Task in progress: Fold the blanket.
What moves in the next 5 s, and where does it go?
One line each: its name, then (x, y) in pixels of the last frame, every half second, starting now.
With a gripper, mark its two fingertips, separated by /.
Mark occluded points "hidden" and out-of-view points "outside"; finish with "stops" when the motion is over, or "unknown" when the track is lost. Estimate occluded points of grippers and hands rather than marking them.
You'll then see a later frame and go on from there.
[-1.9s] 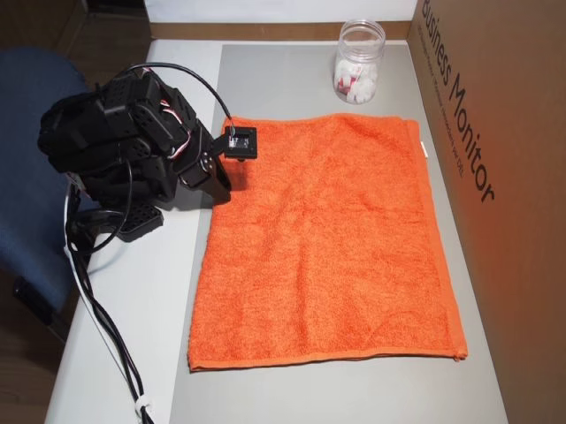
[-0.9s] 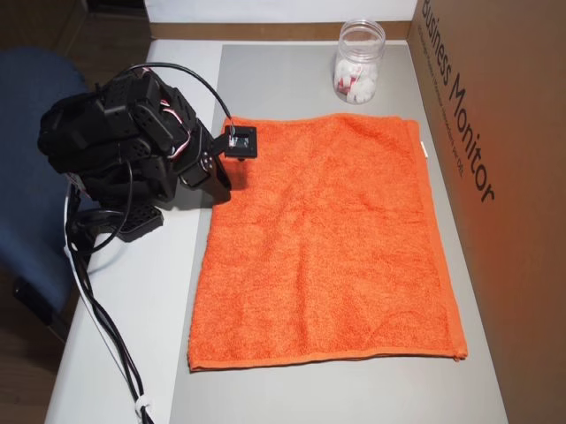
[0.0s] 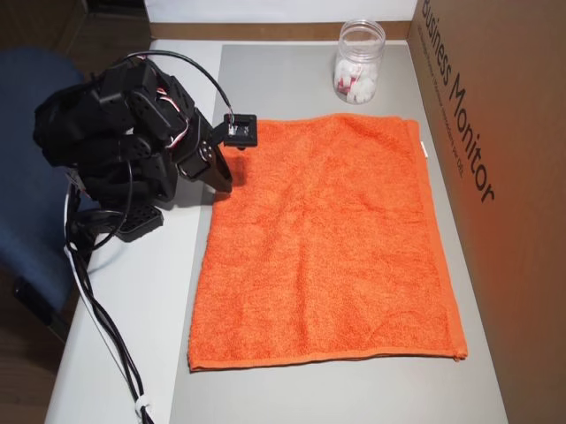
black robot gripper: (229, 192)/(231, 183) (233, 177)/(236, 168) (238, 166)/(241, 156) (238, 171)/(244, 159) (230, 189)/(240, 178) (202, 223)/(215, 214) (151, 274)/(181, 262) (135, 316)/(174, 304) (150, 341)/(186, 330) (168, 358)/(200, 351) (178, 363)/(204, 358)

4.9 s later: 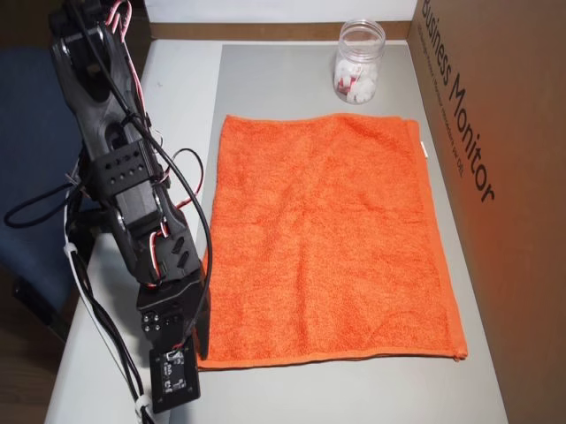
orange towel: (324, 245) (324, 245) (324, 245) (324, 245) (324, 246) (324, 248) (324, 250) (331, 247) (342, 242) (350, 234) (357, 224)
black robot gripper: (177, 364)/(203, 359) (184, 361)/(209, 355) (190, 357)/(211, 351) (197, 353)/(213, 346) (201, 350)/(215, 343) (203, 348)/(216, 342) (204, 347)/(217, 340) (223, 315)/(236, 307) (252, 274)/(265, 263) (284, 223)/(293, 210) (317, 172)/(320, 157)

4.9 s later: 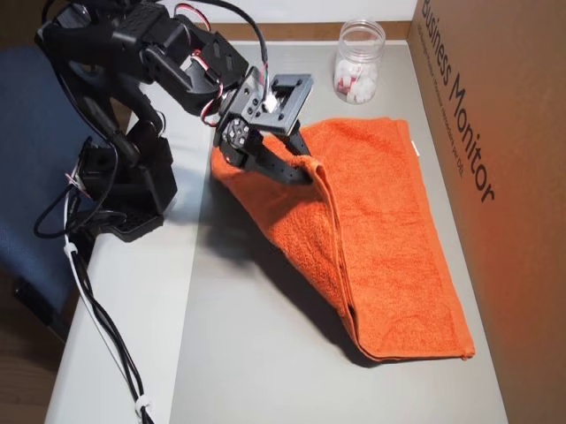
orange towel: (355, 226) (364, 216) (362, 203) (361, 198) (361, 192) (361, 189) (364, 196) (366, 203) stops
black robot gripper: (310, 181)/(314, 166) (344, 138)/(345, 120) (370, 96)/(367, 80) (374, 87)/(371, 73) (379, 77)/(375, 66) (384, 72)/(380, 63) (392, 89)/(388, 81) (392, 110)/(389, 102) (389, 122)/(386, 114) (387, 133)/(383, 123) (387, 141)/(381, 129)

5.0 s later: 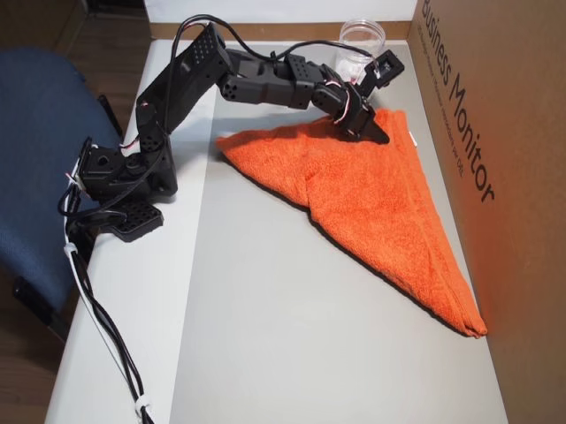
black robot gripper: (387, 141)/(381, 129) (379, 146)/(375, 133) (365, 128)/(367, 123) (351, 111)/(356, 108) (337, 95)/(343, 92) (314, 92)/(325, 91) (291, 90)/(307, 91) (265, 96)/(286, 95) (244, 117)/(270, 108) (238, 134)/(265, 124) (233, 146)/(259, 136)

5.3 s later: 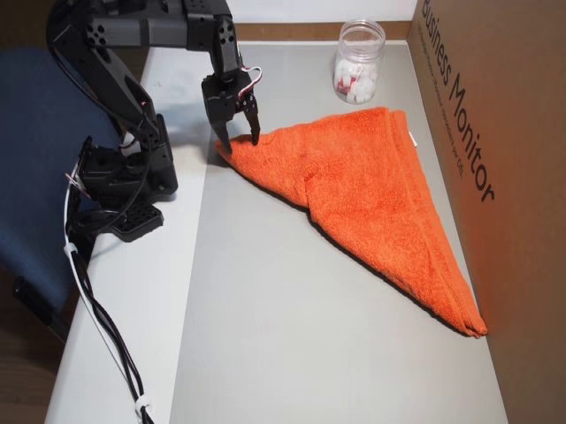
black robot gripper: (230, 153)/(256, 144) (233, 150)/(259, 142) (236, 148)/(261, 140) (239, 145)/(264, 138) (235, 135)/(261, 129) (229, 143)/(253, 136) (233, 140)/(257, 132) (235, 138)/(251, 132) (236, 135)/(248, 132) (231, 127)/(241, 122) (233, 103)/(243, 98)

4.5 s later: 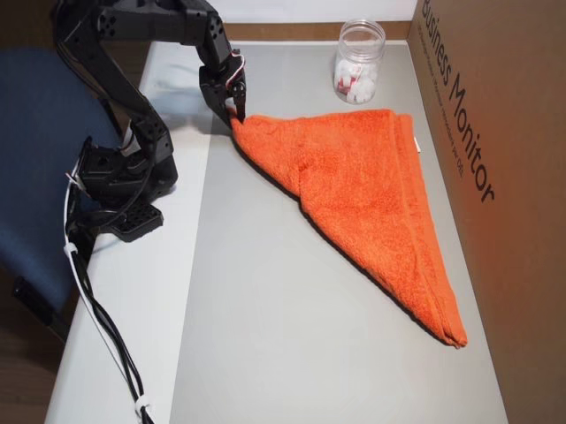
orange towel: (365, 199) (361, 196) (349, 187) (335, 177) (335, 170) (338, 167) (343, 168) (346, 173) (349, 188) (356, 213) (357, 215)
black robot gripper: (231, 127)/(241, 122) (233, 103)/(243, 98) (227, 82)/(235, 78) (225, 60)/(230, 55) (239, 35)/(241, 28) (259, 15)/(259, 7) (292, 8)/(291, 1) (320, 30)/(319, 17) (345, 79)/(344, 63) (362, 167)/(363, 149) (379, 204)/(381, 186)

